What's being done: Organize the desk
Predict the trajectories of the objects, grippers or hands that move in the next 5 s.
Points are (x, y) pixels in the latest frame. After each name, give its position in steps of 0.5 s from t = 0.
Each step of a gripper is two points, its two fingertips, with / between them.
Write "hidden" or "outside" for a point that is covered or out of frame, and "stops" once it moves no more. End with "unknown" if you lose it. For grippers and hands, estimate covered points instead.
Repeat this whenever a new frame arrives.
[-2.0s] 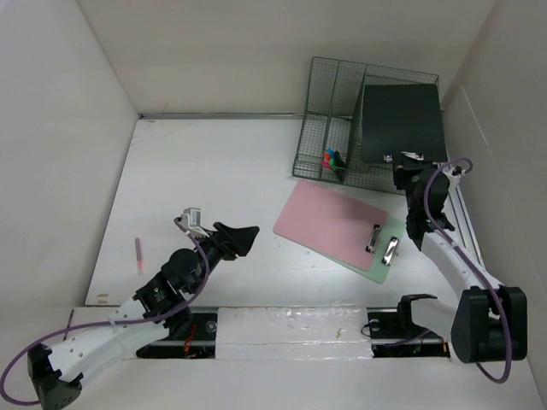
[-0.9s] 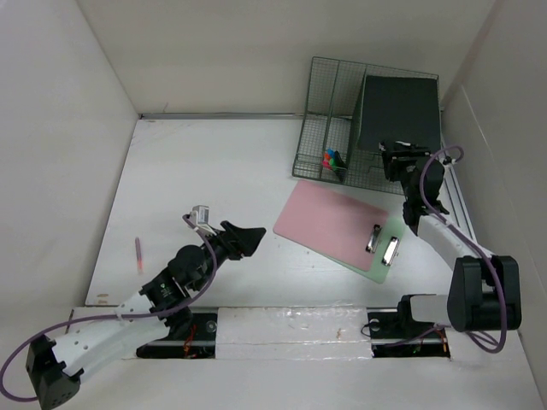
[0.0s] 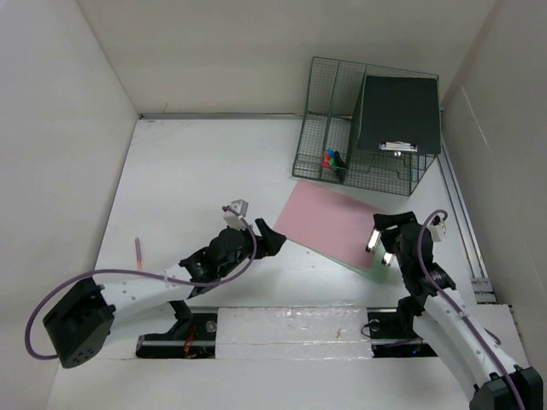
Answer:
pink clipboard: (332, 223) (332, 223) (326, 220) (278, 221) (250, 233) (250, 233) (250, 233) (252, 234) (252, 238) (251, 222) (255, 209)
green clipboard: (346, 232) (346, 232) (344, 232) (313, 234) (297, 239) stops
robot's left gripper: (266, 237)/(285, 236) (272, 228)/(291, 227) (255, 219)/(273, 218) (249, 220)/(268, 217) (246, 224)/(265, 219) (245, 223)/(264, 219) (245, 222)/(263, 217) (244, 221)/(261, 216) (244, 221)/(262, 216) (242, 220)/(259, 215) (203, 214)/(211, 207)
robot's right gripper: (375, 214)/(381, 227) (378, 226)/(388, 241) (358, 239)/(370, 249) (301, 253)/(309, 257) (286, 249)/(299, 255) (293, 235)/(306, 239) (290, 235)/(306, 240) (292, 243)/(303, 246) (295, 245)/(303, 247) (301, 234)/(309, 236) (306, 216)/(314, 219)

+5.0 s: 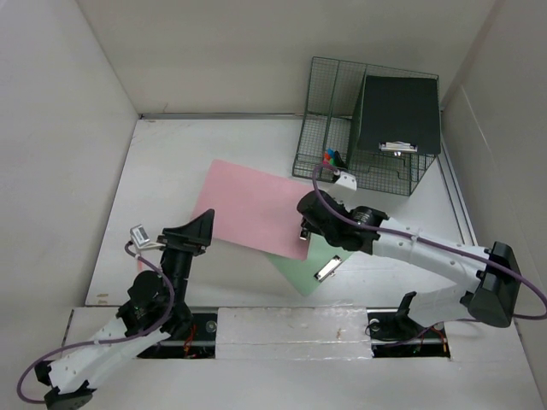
pink clipboard: (256, 208) (251, 166) (311, 110) (380, 84) (412, 97) (408, 119) (405, 109) (403, 115) stops
robot's left gripper: (203, 214)/(211, 208) (203, 217)/(216, 210) (210, 216)/(223, 213) (240, 221)/(259, 220) (243, 220)/(257, 221) (248, 223)/(261, 225) (247, 224)/(258, 226) (248, 225)/(259, 227) (249, 225)/(260, 228) (251, 226)/(265, 229) (254, 228)/(271, 231)
robot's right gripper: (306, 215)/(314, 217) (304, 176)/(312, 179) (338, 133)/(346, 137) (425, 129)/(429, 137) (445, 141)/(447, 150) (434, 161)/(434, 170) (424, 148)/(424, 157) (424, 135)/(424, 154) (431, 132)/(436, 156) (435, 151)/(444, 173) (450, 145)/(456, 161)

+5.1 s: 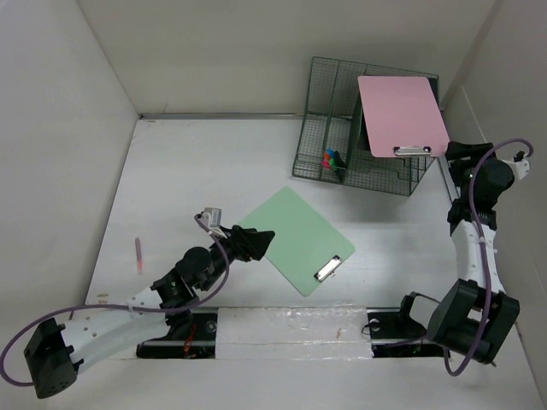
green clipboard: (297, 241) (297, 241) (297, 241) (297, 241) (297, 241) (297, 241) (297, 241) (297, 241) (291, 240) (286, 239) (283, 242)
robot's left gripper: (255, 228)/(273, 231) (257, 228)/(275, 231) (258, 228)/(276, 231) (259, 229)/(277, 232) (259, 229)/(277, 232) (258, 228)/(276, 231) (250, 226)/(269, 226) (241, 223)/(260, 221) stops
robot's right gripper: (452, 142)/(457, 157) (450, 144)/(453, 152) (449, 149)/(449, 149) (462, 150)/(462, 150) (434, 146)/(435, 148) (437, 142)/(447, 163) (364, 209)/(368, 212) (329, 261)/(350, 269) (314, 267)/(327, 270) (306, 264)/(330, 270) (313, 260)/(326, 265)

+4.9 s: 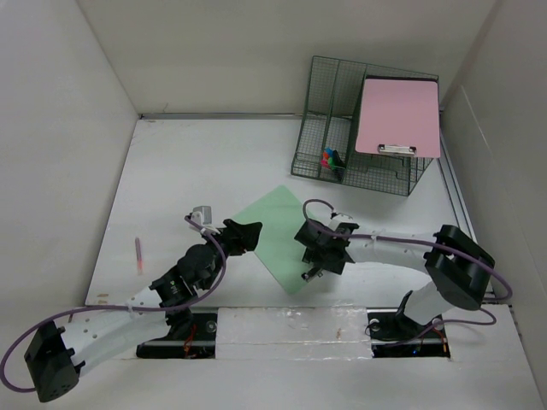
green clipboard: (286, 239) (272, 249) (255, 227) (251, 201) (247, 201) (242, 200) (244, 193) (252, 183) (259, 177) (266, 177) (269, 175)
robot's left gripper: (241, 224)/(260, 222) (241, 225)/(260, 223) (235, 229)/(255, 224) (232, 237)/(256, 229) (229, 226)/(250, 217) (242, 213)/(244, 212) (241, 210)/(243, 210) (246, 193)/(247, 193) (257, 195)/(259, 195) stops
robot's right gripper: (310, 260)/(329, 267) (311, 257)/(316, 260) (298, 228)/(303, 231) (298, 214)/(303, 217) (296, 214)/(300, 218) (286, 219)/(290, 221) (288, 222)/(304, 224) (299, 235)/(305, 227) (298, 236)/(298, 224) (301, 230)/(299, 223) (296, 224)/(295, 224)

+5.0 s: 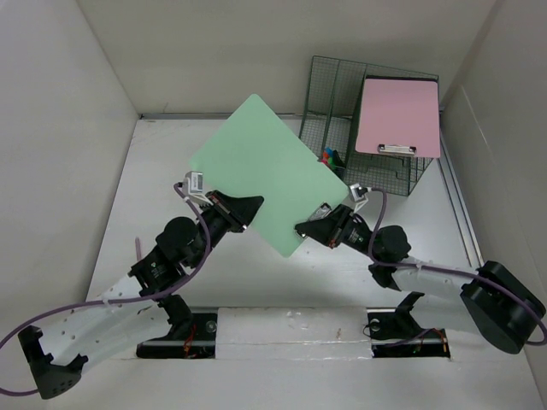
green clipboard: (269, 175) (314, 161) (376, 140) (419, 125) (404, 120) (402, 114) (399, 110) (400, 117) (401, 125) stops
robot's left gripper: (261, 197)/(263, 197) (239, 199)/(253, 196) (249, 205)/(265, 204) (260, 213)/(277, 213) (262, 215)/(281, 214) (264, 215)/(283, 215) (264, 216)/(283, 216) (264, 215)/(282, 215) stops
robot's right gripper: (295, 224)/(295, 224) (304, 194)/(304, 193) (376, 146)/(377, 146) (395, 150)/(395, 151) (386, 147)/(386, 148) (385, 140)/(385, 141) (379, 135)/(380, 136) (382, 121)/(388, 139) (381, 146)/(389, 164) (367, 171)/(382, 180) (372, 184)/(372, 184)

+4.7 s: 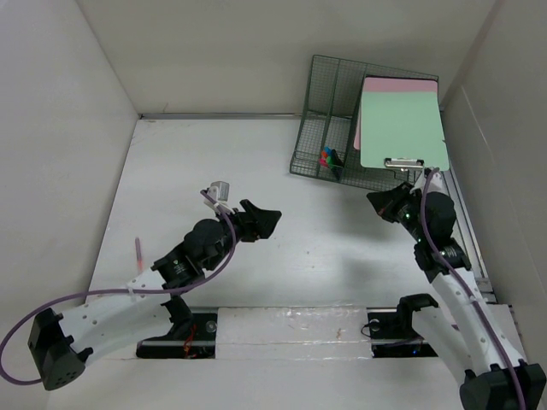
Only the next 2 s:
green clipboard: (402, 129) (400, 127) (398, 118) stops
robot's left gripper: (260, 212)/(279, 211) (261, 212)/(281, 212) (261, 212)/(281, 211) (262, 213)/(282, 212) (249, 205)/(267, 203)
robot's right gripper: (368, 193)/(368, 193) (367, 170)/(367, 170) (370, 154)/(370, 154) (365, 163)/(378, 169) (325, 212)/(336, 209)

